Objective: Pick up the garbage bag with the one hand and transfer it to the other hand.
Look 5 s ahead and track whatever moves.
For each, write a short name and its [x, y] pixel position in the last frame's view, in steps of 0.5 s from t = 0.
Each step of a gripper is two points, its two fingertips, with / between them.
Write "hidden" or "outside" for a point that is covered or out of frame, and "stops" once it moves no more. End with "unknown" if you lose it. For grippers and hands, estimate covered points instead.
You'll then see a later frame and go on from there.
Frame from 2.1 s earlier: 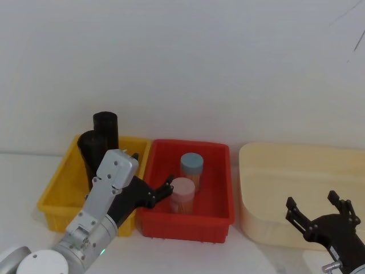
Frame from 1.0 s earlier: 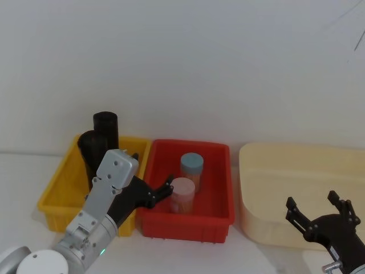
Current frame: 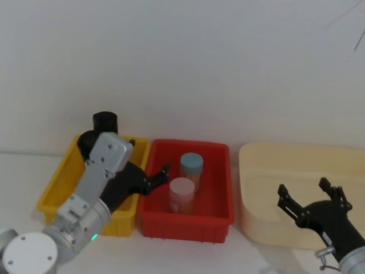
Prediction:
left gripper: [132, 142]/[168, 166] [91, 119]/[128, 140] [35, 123]/[74, 140] [35, 135]/[70, 148] [51, 138]/[84, 151] [66, 140]/[97, 154] [73, 140]/[102, 153] [79, 139]/[106, 153] [83, 139]/[109, 153] stops
right gripper: [282, 188]/[323, 181] [248, 159]/[289, 151] [210, 151]/[248, 140] [197, 148]/[233, 138] [187, 154]/[223, 142] [178, 159]/[213, 146] [179, 167]/[213, 155] [179, 176]/[212, 163] [177, 183]/[209, 170] [171, 188]/[202, 175] [166, 192]/[197, 177]

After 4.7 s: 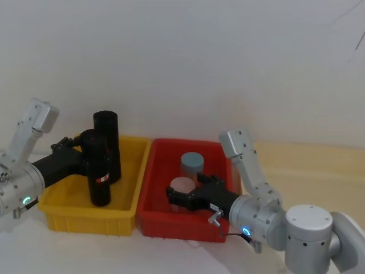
black garbage bag roll: [96, 168] [96, 168] [92, 166] [91, 166] [91, 165] [98, 134] [114, 103] [159, 96] [193, 97] [221, 103] [245, 103]
pink-lidded toothpick jar: [182, 196] [182, 196] [182, 195] [181, 195] [181, 195] [187, 174] [202, 150] [246, 129] [291, 120] [314, 132] [319, 146]
left gripper: [84, 138]/[110, 152] [84, 138]/[110, 152] [85, 141]/[107, 151] [86, 141]/[106, 151] [86, 141]/[106, 150] [90, 110]/[113, 119] [103, 78]/[129, 86] [148, 73]/[174, 81] [183, 75]/[208, 84] [212, 79]/[237, 90] [237, 78]/[262, 91]
right gripper: [169, 190]/[200, 176] [165, 193]/[195, 178] [167, 191]/[191, 180] [167, 190]/[190, 180] [167, 190]/[190, 180] [173, 169]/[196, 157] [187, 144]/[211, 129] [231, 121]/[258, 107] [274, 111]/[304, 98] [297, 123]/[327, 112] [301, 133]/[332, 122]

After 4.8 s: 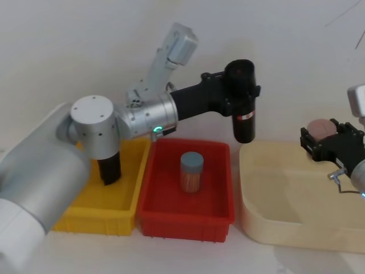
black garbage bag roll: [242, 102] [250, 104] [259, 106] [264, 107] [264, 108] [265, 108] [264, 108] [263, 108] stops
pink-lidded toothpick jar: [320, 140] [317, 155] [313, 170] [311, 179] stops
left gripper: [233, 77]/[258, 90] [243, 79]/[267, 93] [253, 81]/[276, 96] [258, 83]/[282, 98] [259, 83]/[282, 98] [259, 83]/[283, 98] [259, 82]/[283, 98] [259, 82]/[283, 98] [259, 81]/[283, 98] [259, 80]/[284, 100] [259, 79]/[286, 101]
right gripper: [303, 131]/[332, 122] [299, 135]/[332, 124] [295, 138]/[332, 126] [287, 139]/[326, 126] [271, 136]/[309, 122] [256, 134]/[293, 118] [249, 129]/[281, 115] [247, 123]/[273, 113] [245, 119]/[267, 111] stops

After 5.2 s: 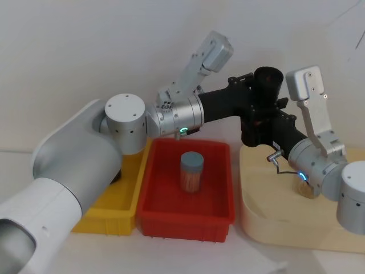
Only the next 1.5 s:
black garbage bag roll: [261, 107] [266, 107] [298, 104] [330, 159]
right gripper: [244, 118]/[265, 110] [250, 118]/[271, 110] [281, 115]/[305, 108] [321, 116]/[357, 111]

